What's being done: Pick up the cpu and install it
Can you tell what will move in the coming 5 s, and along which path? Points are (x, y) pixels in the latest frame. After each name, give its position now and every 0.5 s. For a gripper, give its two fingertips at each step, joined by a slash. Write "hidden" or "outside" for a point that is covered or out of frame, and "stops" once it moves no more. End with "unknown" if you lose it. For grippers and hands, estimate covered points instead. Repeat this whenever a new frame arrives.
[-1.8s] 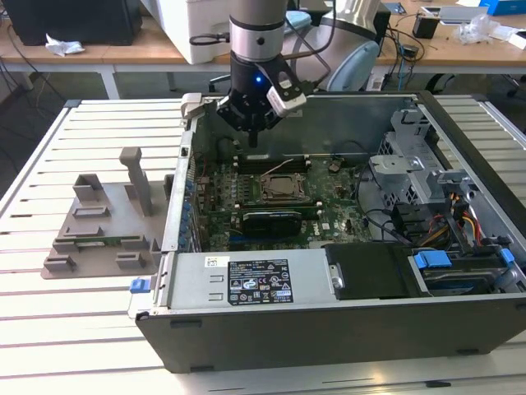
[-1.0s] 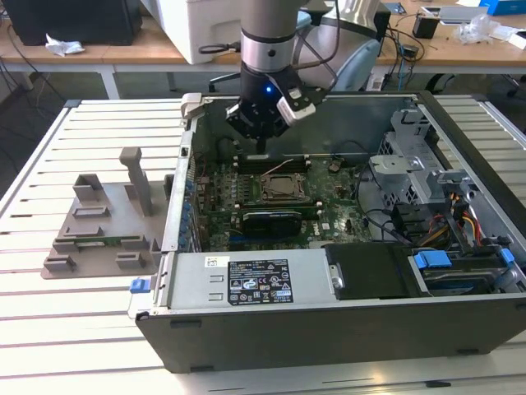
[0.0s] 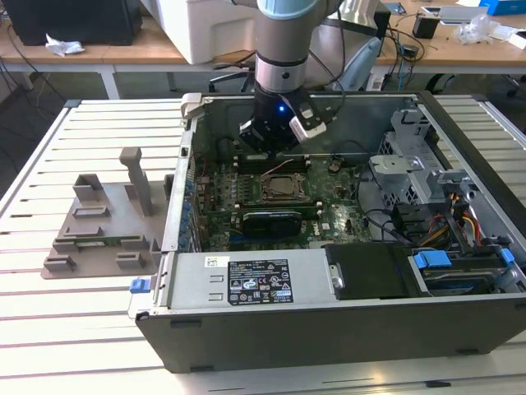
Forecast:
gripper: (266, 162)/(266, 162) (271, 167)/(270, 167) (274, 170)/(274, 170) (279, 171)/(279, 172) (282, 174)/(281, 174) (283, 175)/(283, 175) (281, 173)/(281, 173) (275, 173)/(275, 173) stops

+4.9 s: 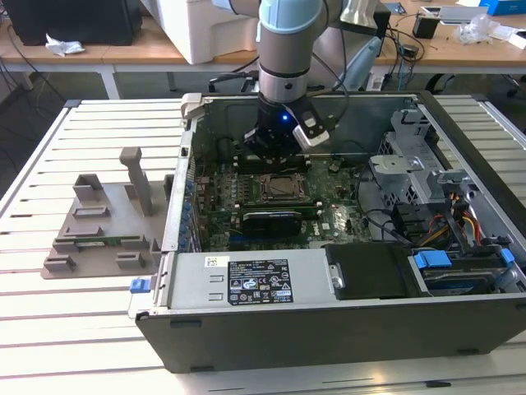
gripper: (272, 170)/(272, 170) (276, 170)/(275, 170) (280, 170)/(279, 170) (282, 170)/(282, 170) stops

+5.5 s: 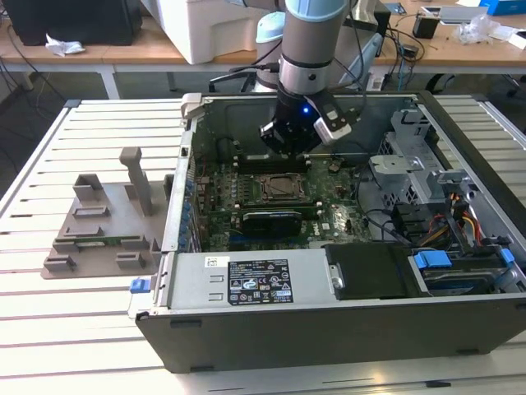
gripper: (286, 165)/(286, 165) (288, 174)/(287, 174) (289, 177)/(289, 177) (291, 160)/(290, 160) (291, 155)/(291, 155) (291, 155)/(291, 155) (291, 158)/(291, 158) (290, 156)/(290, 156) (290, 171)/(290, 171) (287, 182)/(287, 182) (271, 190)/(271, 190)

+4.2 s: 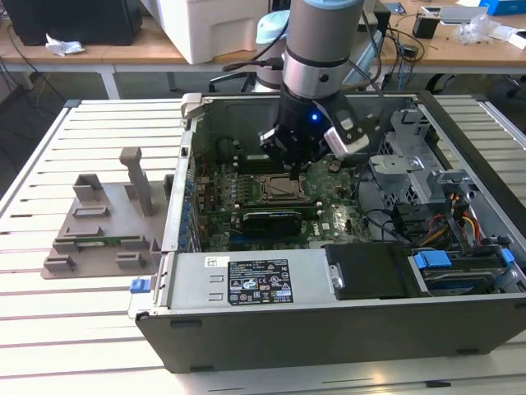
gripper: (289, 176)/(289, 176) (282, 185)/(282, 185) (268, 192)/(268, 192) (263, 198)/(263, 198) (259, 201)/(259, 201) (255, 202)/(255, 202) (254, 200)/(253, 200) (253, 199)/(253, 199) (253, 198)/(253, 198) (254, 188)/(253, 188) (261, 186)/(260, 186)

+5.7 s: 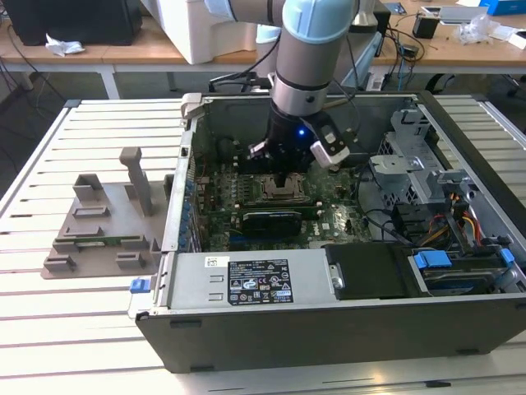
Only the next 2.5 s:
gripper: (275, 183)/(274, 183) (282, 183)/(282, 183) (283, 182)/(283, 182) (283, 176)/(283, 176) (284, 165)/(284, 165) (285, 152)/(285, 152)

